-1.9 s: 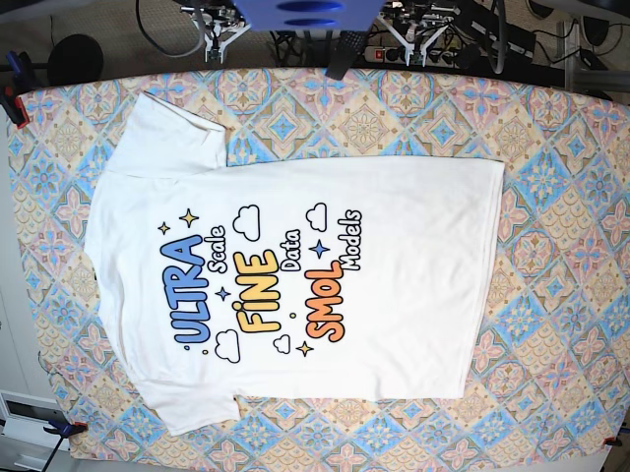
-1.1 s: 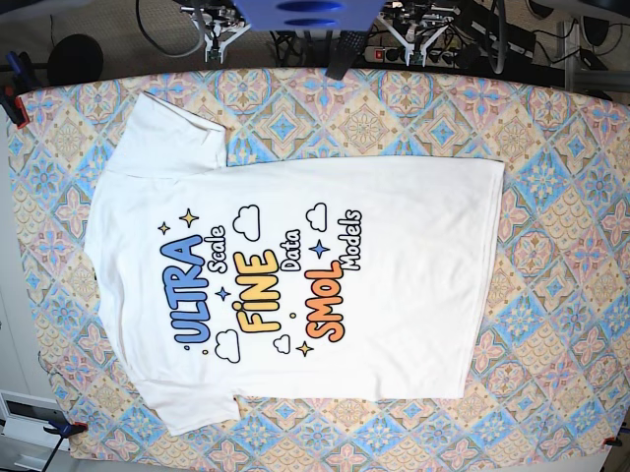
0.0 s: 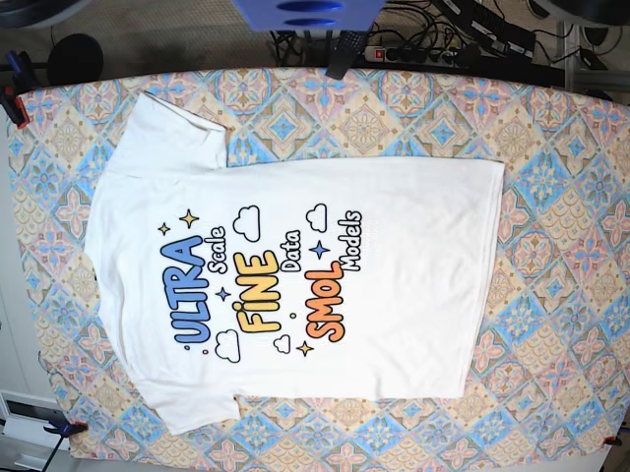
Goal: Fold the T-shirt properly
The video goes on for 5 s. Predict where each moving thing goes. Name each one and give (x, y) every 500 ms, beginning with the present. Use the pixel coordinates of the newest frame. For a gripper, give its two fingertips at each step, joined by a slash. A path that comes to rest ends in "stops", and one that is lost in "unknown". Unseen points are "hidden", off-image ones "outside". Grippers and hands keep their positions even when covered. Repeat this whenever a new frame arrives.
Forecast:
white printed T-shirt: (282, 269) (282, 269) (282, 269) (282, 269) (282, 269) (282, 269) (282, 268) (282, 266) (282, 266) (285, 262) (289, 254)
robot's left gripper: outside (478, 29)/(477, 29) (507, 110)/(494, 115) (492, 160)/(482, 175) (476, 158)/(468, 174) (464, 178)/(463, 181) (464, 161)/(463, 162) stops
robot's right gripper: outside (100, 17)/(99, 17) (135, 55)/(134, 55) (152, 76)/(146, 74) (157, 78)/(142, 75) (156, 79)/(141, 76) (156, 122)/(141, 118) (114, 117)/(101, 110) (145, 110)/(130, 100) (150, 112)/(135, 101) (183, 115)/(167, 108)

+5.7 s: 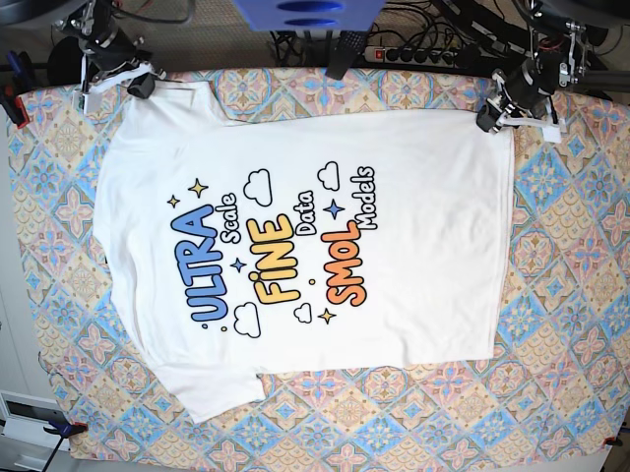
white printed T-shirt: (295, 243) (290, 232) (285, 222) (282, 218) (283, 225) (283, 232) (283, 233) (283, 233) (285, 231) (287, 228) (287, 215)
robot's left gripper: (479, 126)/(478, 127) (478, 94)/(477, 95) (483, 105)/(483, 106) (480, 180)/(480, 180) (466, 211)/(465, 212) (492, 184)/(480, 205) (490, 151)/(477, 172) (473, 174)/(465, 186) (463, 166)/(463, 167) (468, 157)/(468, 157) (469, 153)/(468, 154)
robot's right gripper: (155, 81)/(154, 81) (154, 35)/(152, 35) (146, 39)/(144, 39) (151, 132)/(149, 132) (175, 183)/(173, 183) (163, 176)/(147, 175) (147, 149)/(130, 148) (149, 130)/(133, 129) (149, 102)/(128, 95) (150, 129)/(132, 117) (131, 130)/(126, 126)

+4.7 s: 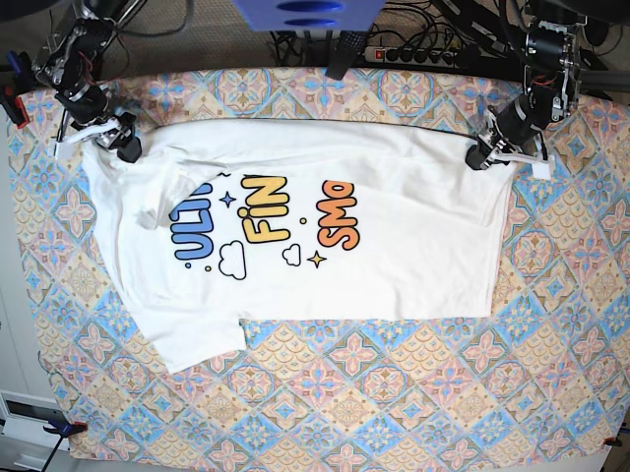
white printed T-shirt: (287, 227) (286, 207) (285, 186) (285, 180) stops
robot's left gripper: (469, 156)/(468, 157) (469, 148)/(468, 149) (467, 112)/(466, 112) (491, 90)/(479, 104) (538, 147)/(522, 167) (527, 227)/(500, 241) (505, 242)/(477, 253) (469, 244)/(458, 247) (454, 236)/(453, 237) (482, 223)/(480, 224) (480, 219)/(479, 219)
robot's right gripper: (144, 140)/(126, 128) (121, 117)/(121, 117) (111, 73)/(110, 73) (99, 80)/(88, 74) (66, 96)/(53, 91) (88, 161)/(73, 160) (88, 191)/(71, 191) (87, 196)/(70, 195) (93, 211)/(78, 210) (113, 231)/(98, 231) (128, 250)/(110, 253)

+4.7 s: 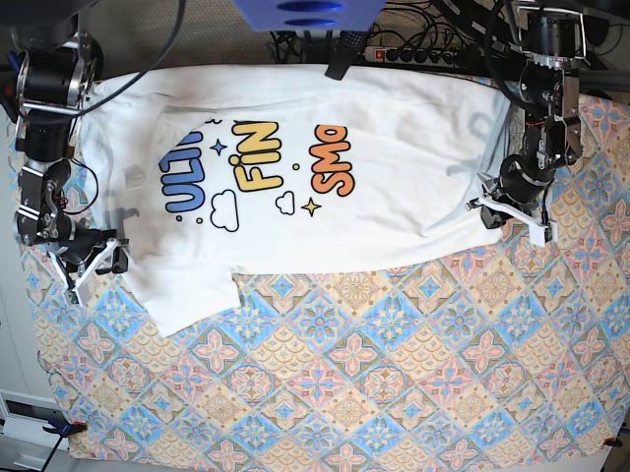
white printed T-shirt: (285, 177) (285, 177) (285, 177) (285, 175) (286, 166) (286, 154) (287, 141) (288, 133) stops
robot's left gripper: (482, 221)/(481, 222) (480, 217)/(478, 217) (480, 217)/(478, 218) (488, 221)/(486, 221) (490, 212)/(488, 212) (516, 178)/(514, 178) (502, 146)/(500, 146) (505, 140)/(491, 141) (527, 146)/(512, 150) (527, 152)/(510, 156) (526, 151)/(507, 156)
robot's right gripper: (125, 253)/(111, 254) (122, 250)/(102, 254) (122, 246)/(110, 248) (123, 249)/(122, 250) (102, 220)/(100, 220) (91, 181)/(89, 182) (107, 167)/(106, 167) (112, 154)/(101, 158) (87, 180)/(72, 186) (87, 183)/(72, 190) (143, 205)/(129, 211)

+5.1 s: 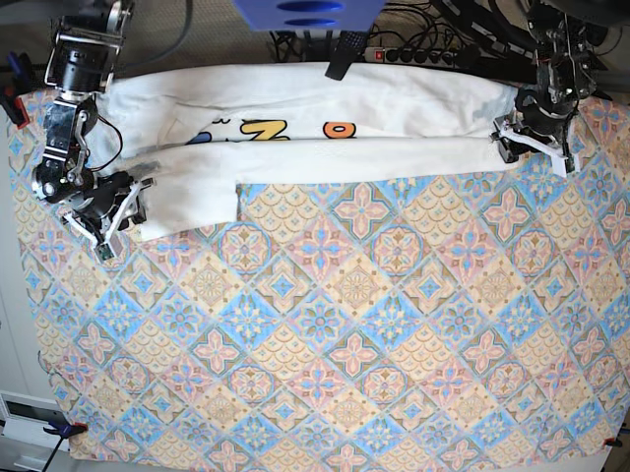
white printed T-shirt: (289, 131) (289, 131) (289, 131) (291, 127) (295, 123) (297, 121) (297, 121) (297, 121) (321, 125) (360, 133) (357, 133)
robot's left gripper: (525, 149)/(500, 157) (525, 150)/(496, 160) (525, 150)/(496, 160) (525, 150)/(496, 160) (526, 151)/(496, 160) (525, 151)/(496, 161) (529, 154)/(497, 157) (517, 132)/(484, 130) (481, 139)/(471, 137) (549, 169)/(545, 169) (520, 165)/(516, 165)
robot's right gripper: (143, 209)/(129, 214) (159, 219)/(130, 226) (177, 212)/(164, 217) (140, 196)/(138, 197) (136, 138)/(134, 139) (145, 110)/(132, 119) (152, 105)/(123, 125) (153, 107)/(123, 127) (153, 107)/(123, 128) (153, 108)/(123, 128) (153, 112)/(123, 133)

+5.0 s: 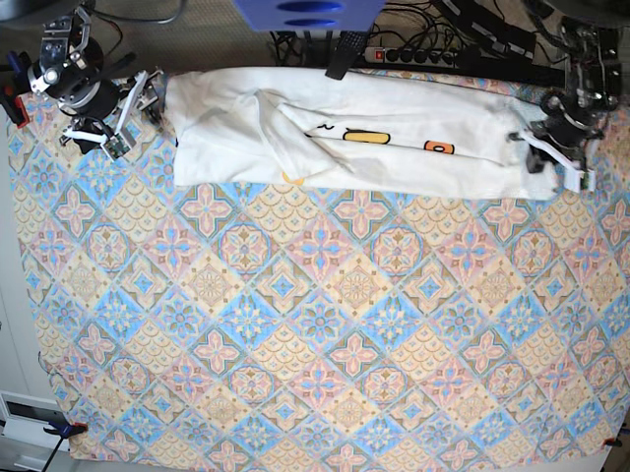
white printed T-shirt: (357, 133) (333, 131) (326, 131) (326, 131) (326, 131) (326, 131) (327, 131) (329, 131) (308, 141) (272, 158) (259, 165)
robot's left gripper: (520, 165)/(516, 165) (443, 146)/(439, 146) (403, 155)/(399, 155) (442, 170)/(411, 164) (496, 166)/(467, 163) (492, 160)/(463, 158) (491, 161)/(462, 159) (491, 162)/(462, 160) (492, 162)/(462, 160) (491, 162)/(461, 160) (442, 141)/(433, 140)
robot's right gripper: (153, 112)/(123, 133) (153, 112)/(122, 132) (152, 115)/(122, 135) (152, 115)/(122, 135) (171, 124)/(141, 142) (187, 142)/(161, 152) (195, 116)/(171, 121) (232, 118)/(210, 125) (194, 123)/(192, 123) (136, 181)/(134, 182) (180, 172)/(178, 173)

